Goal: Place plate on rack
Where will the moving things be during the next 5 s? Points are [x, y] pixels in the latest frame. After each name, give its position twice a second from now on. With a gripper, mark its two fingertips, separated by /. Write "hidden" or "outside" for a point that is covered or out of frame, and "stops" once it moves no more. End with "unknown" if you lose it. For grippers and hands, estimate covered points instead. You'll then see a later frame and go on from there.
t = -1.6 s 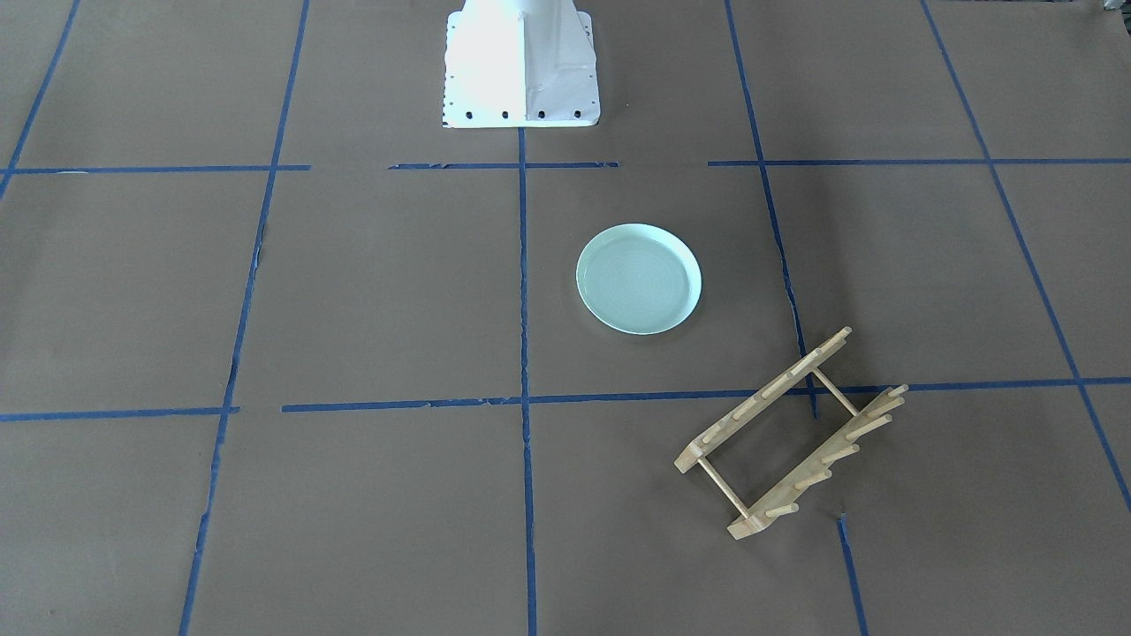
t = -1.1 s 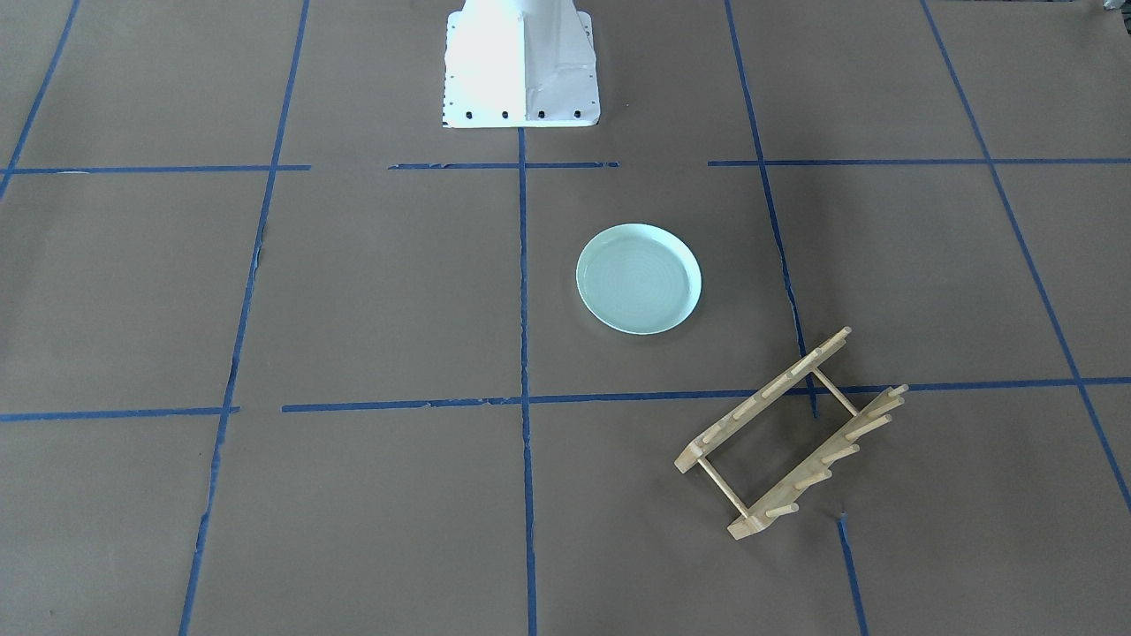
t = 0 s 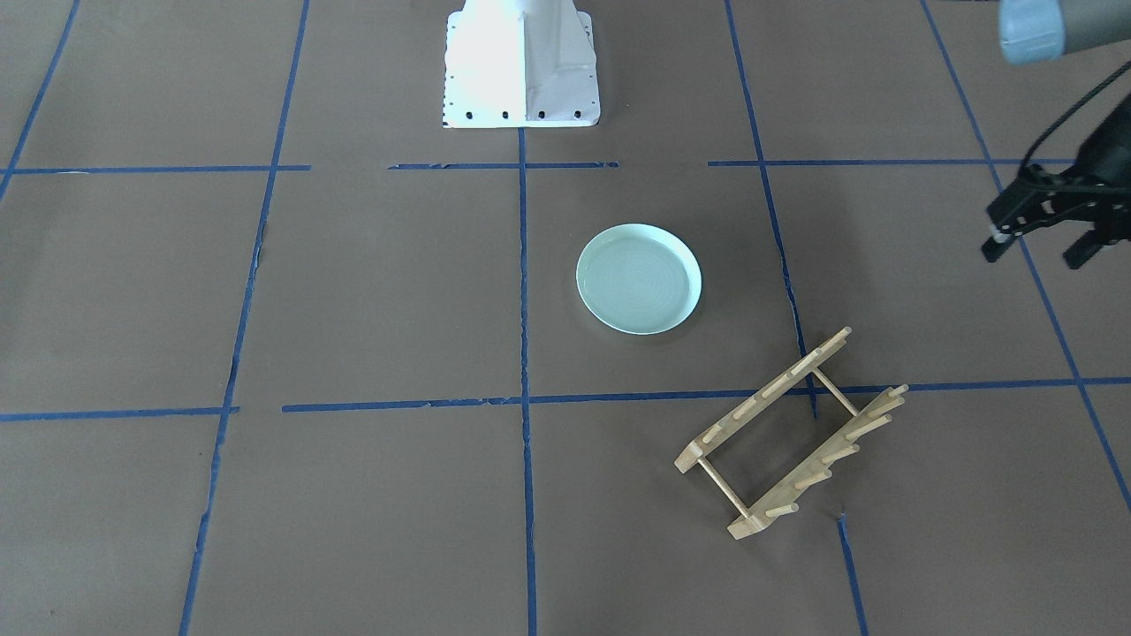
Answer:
pale green plate: [638, 279] [638, 279] [638, 279] [638, 279] [639, 280] [642, 283] [633, 288] [613, 293] [605, 302] [705, 345] [788, 385]
robot's left gripper: [1070, 264]/[992, 257] [807, 274]/[739, 285] [662, 285]/[602, 313] [627, 292]/[576, 316] [609, 303]/[579, 316] [591, 306]/[590, 307] [578, 297]/[577, 298] [543, 275]/[541, 275] [570, 268]/[569, 267] [698, 281]/[698, 280] [821, 350]/[821, 350]

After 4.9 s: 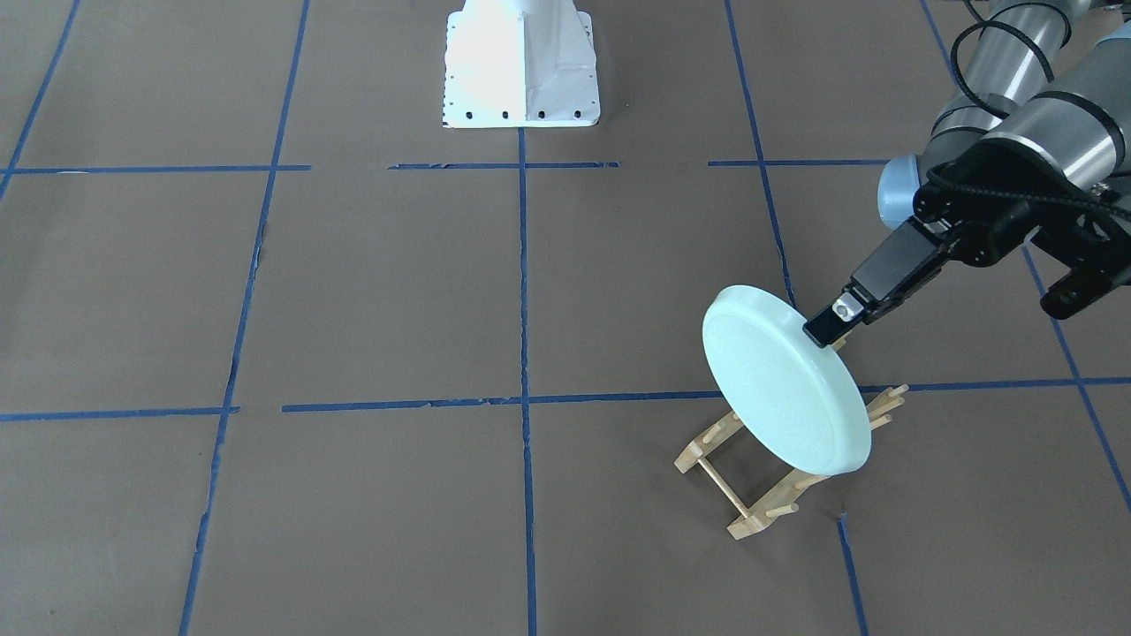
pale green plate: [786, 380] [794, 406] [802, 433] [795, 444] [786, 444] [786, 446] [780, 450] [774, 453] stops
robot's left gripper: [807, 341]/[807, 341] [845, 383]/[845, 382] [854, 419]/[854, 419] [803, 423]/[803, 423] [803, 426]/[803, 426] [807, 427]/[806, 426] [827, 391]/[809, 383] [930, 358]/[884, 346] [1104, 327]/[1033, 314] outside outside

